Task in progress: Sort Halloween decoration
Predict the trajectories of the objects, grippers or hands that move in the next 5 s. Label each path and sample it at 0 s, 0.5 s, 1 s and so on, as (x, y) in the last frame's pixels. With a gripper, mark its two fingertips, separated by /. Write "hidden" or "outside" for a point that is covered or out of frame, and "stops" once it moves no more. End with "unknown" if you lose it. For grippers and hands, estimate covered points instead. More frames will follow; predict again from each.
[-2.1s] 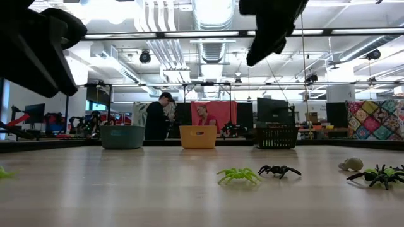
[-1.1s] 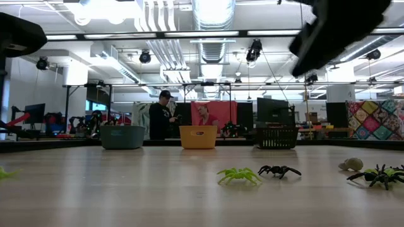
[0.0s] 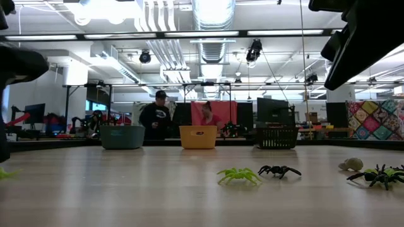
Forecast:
green toy spider: (1, 173) (3, 175) (9, 165) (16, 156) (46, 178) (46, 178) (47, 178) (52, 177) (57, 176) (62, 175) (68, 173)
robot's left gripper: outside outside (3, 141)/(3, 141) (50, 24)/(50, 24) outside (46, 92)/(46, 92) (24, 142)/(24, 142) (23, 177)/(23, 177) (46, 177)/(46, 177) (47, 140)/(47, 140) (50, 186)/(50, 186)
robot's right gripper: (335, 85)/(331, 88) (333, 83)/(329, 86) (321, 75)/(318, 78) (258, 14)/(256, 19) outside/(219, 1) (204, 10)/(205, 17) (162, 54)/(166, 62) (110, 110)/(120, 117) (88, 124)/(115, 141) (86, 135)/(115, 138) (63, 196)/(98, 182)

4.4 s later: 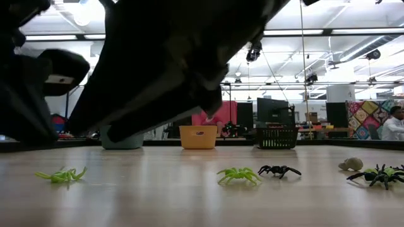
green toy spider: (61, 176) (66, 174) (72, 171) (73, 171) (72, 173) (70, 174) (82, 146) (91, 125) hidden hidden hidden
robot's left gripper: (47, 145)/(47, 145) (48, 181)/(48, 181) (48, 195)/(48, 195) (45, 197)/(45, 197) (45, 188)/(45, 188) (38, 180)/(38, 180) (36, 129)/(36, 129) (38, 17)/(38, 17) (74, 0)/(74, 0) (110, 25)/(110, 25) (112, 26)/(112, 26)
robot's right gripper: (84, 128)/(114, 136) (68, 189)/(102, 176) (63, 185)/(98, 183) (61, 184)/(85, 188) (68, 187)/(78, 189) (72, 187)/(78, 188) (71, 173)/(72, 173) (144, 98)/(144, 98) (242, 82)/(242, 82) (274, 105)/(274, 105) (283, 122)/(284, 121)

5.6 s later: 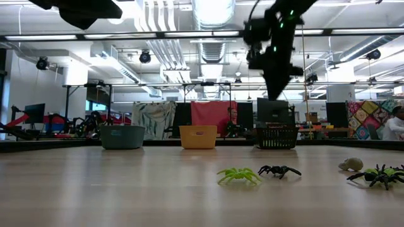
green toy spider: (239, 175) (239, 175) (239, 175) (239, 175) (239, 175) (239, 175) (238, 175) (236, 175) (233, 174) (228, 173) (228, 173)
black toy spider: (279, 172) (279, 172) (279, 172) (279, 172) (279, 172) (279, 172) (282, 172) (286, 172) (287, 167) (269, 131) (229, 96)
robot's left gripper: (119, 15)/(119, 15) outside outside (239, 32)/(245, 27) (277, 98)/(303, 98) (260, 135)/(290, 141) (269, 164)/(302, 178) (273, 168)/(289, 176) (277, 167)/(286, 172) (273, 135)/(282, 138) (220, 90)/(224, 91)
robot's right gripper: (272, 101)/(275, 101) (255, 52)/(257, 54) (291, 16)/(288, 23) (348, 12)/(340, 21) (344, 16)/(336, 24) (339, 16)/(332, 24) (335, 18)/(329, 26) (335, 19)/(329, 26) (335, 18)/(329, 26) (335, 18)/(329, 26) (334, 15)/(328, 23)

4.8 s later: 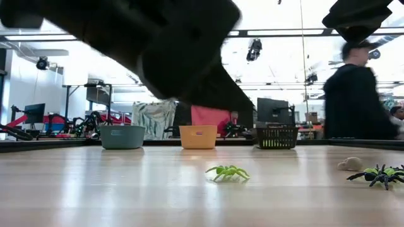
black toy spider: (247, 108) (203, 79) (200, 96) (199, 103) hidden hidden hidden hidden hidden hidden hidden
robot's left gripper: (244, 109)/(250, 111) (199, 76)/(202, 77) (197, 94)/(199, 94) (197, 103)/(199, 103) (197, 103)/(200, 103) (195, 104)/(201, 104) (206, 74)/(212, 70) (182, 21)/(186, 14) outside outside outside
robot's right gripper: (334, 15)/(328, 23) (329, 16)/(323, 23) (322, 18)/(318, 25) (315, 20)/(312, 26) (315, 20)/(312, 26) (315, 20)/(311, 26) (296, 17)/(295, 24) (297, 42)/(297, 47) (350, 82)/(345, 84) (401, 110)/(388, 110) outside

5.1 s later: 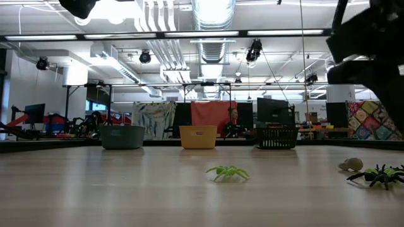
small toy skull: hidden hidden hidden hidden hidden (172, 35) (139, 69) hidden hidden (69, 148) (69, 148)
robot's left gripper: outside outside outside outside outside outside outside outside (87, 31)/(85, 19) (82, 81)/(87, 76) (64, 106)/(68, 107)
robot's right gripper: outside outside outside outside (342, 109)/(335, 111) (171, 32)/(171, 36) (139, 67)/(142, 69) (128, 94)/(130, 95) (148, 89)/(149, 89) (173, 61)/(174, 62) (178, 48)/(178, 49)

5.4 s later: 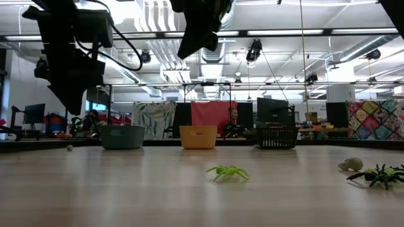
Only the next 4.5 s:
small toy skull: (69, 148) (69, 148) (69, 148) (69, 148) (70, 148) (70, 148) (75, 138) hidden hidden hidden
robot's left gripper: (74, 113)/(76, 114) (76, 126)/(78, 126) (70, 136)/(72, 137) (67, 140)/(73, 143) (68, 147)/(73, 149) (69, 147)/(71, 148) (70, 142)/(72, 142) (96, 108)/(98, 108) (127, 100)/(129, 100) (125, 120)/(129, 122)
robot's right gripper: (182, 56)/(182, 57) (186, 62)/(186, 63) (186, 60)/(186, 61) (186, 60)/(186, 61) (186, 60)/(186, 61) (186, 60)/(186, 60) (186, 60)/(186, 60) (196, 60)/(196, 61) (237, 44)/(237, 45) (263, 13)/(262, 15)

